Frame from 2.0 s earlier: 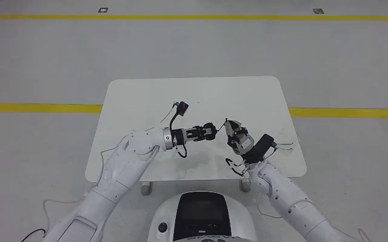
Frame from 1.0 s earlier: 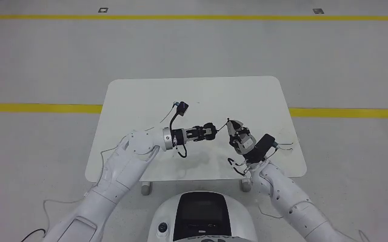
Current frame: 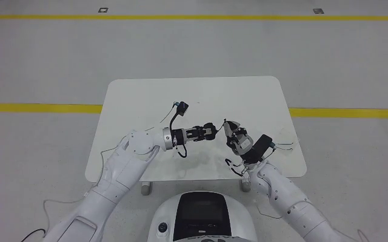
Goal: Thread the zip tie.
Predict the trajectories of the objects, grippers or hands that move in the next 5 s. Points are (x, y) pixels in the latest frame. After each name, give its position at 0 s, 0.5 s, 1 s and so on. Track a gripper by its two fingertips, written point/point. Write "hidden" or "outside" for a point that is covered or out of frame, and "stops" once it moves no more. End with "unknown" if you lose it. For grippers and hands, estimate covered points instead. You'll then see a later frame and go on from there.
robot's left gripper: (216, 130)/(216, 130) (216, 130)/(216, 130) (216, 130)/(216, 130) (216, 130)/(216, 130) (216, 130)/(216, 130) (216, 130)/(216, 130) (216, 130)/(216, 130) (216, 130)/(216, 130) (216, 130)/(216, 130) (216, 130)/(216, 130) (214, 120)/(214, 120)
robot's right gripper: (223, 122)/(224, 121) (223, 122)/(223, 122) (224, 122)/(224, 122) (222, 123)/(222, 123) (220, 124)/(220, 123) (221, 123)/(221, 123) (220, 120)/(221, 120) (218, 122)/(219, 122) (224, 133)/(242, 116) (223, 140)/(245, 116) (225, 148)/(254, 121)

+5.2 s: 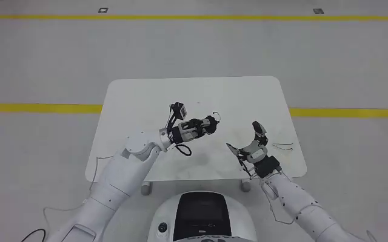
black zip tie: (219, 117) (223, 119) (226, 120) (227, 120) (227, 120) (227, 120) (227, 121) (226, 121) (228, 123) (229, 125) (228, 127)
black zip tie: (213, 123) (218, 127) (221, 128) stops
robot's left gripper: (216, 121)/(216, 121) (222, 126)/(222, 126) (225, 128)/(225, 127) stops
robot's right gripper: (224, 146)/(257, 121) (221, 147)/(255, 122) (218, 146)/(255, 123) (218, 143)/(253, 123) (225, 132)/(238, 125) (225, 130)/(233, 126) (225, 128)/(229, 126) (226, 127)/(227, 127) (226, 128)/(227, 128) (224, 131)/(224, 131) (223, 132)/(223, 132)

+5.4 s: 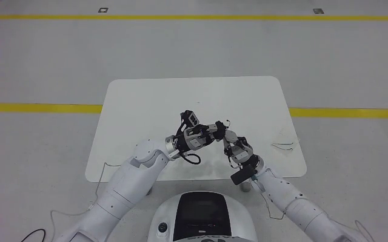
black zip tie: (227, 128) (226, 129) (226, 130) (225, 131) (225, 131) (224, 132) (223, 132) (222, 132) stops
robot's right gripper: (221, 133)/(221, 133) (219, 135)/(220, 135) (219, 136)/(219, 135) (218, 136)/(219, 136) (217, 137)/(217, 137) (216, 137)/(217, 137) (215, 138)/(216, 138) (214, 139)/(214, 138) (212, 139)/(212, 139) stops

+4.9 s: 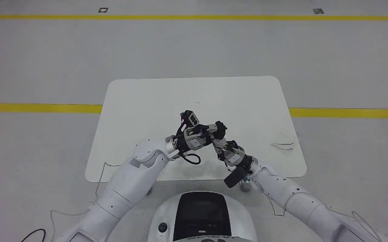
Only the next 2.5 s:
black zip tie: (220, 134) (221, 133) (221, 133) (219, 132) (215, 129) (210, 125)
black zip tie: (222, 129) (222, 128) (222, 128) (220, 127) (215, 125) (209, 122)
robot's left gripper: (225, 127)/(225, 127) (225, 127)/(225, 127) (225, 127)/(225, 127) (223, 125)/(223, 125) (211, 121)/(211, 121) (213, 120)/(212, 120)
robot's right gripper: (211, 140)/(211, 140) (209, 142)/(209, 142) (210, 144)/(213, 141) (213, 155)/(239, 126) (239, 144)/(265, 118) (246, 138)/(274, 114)

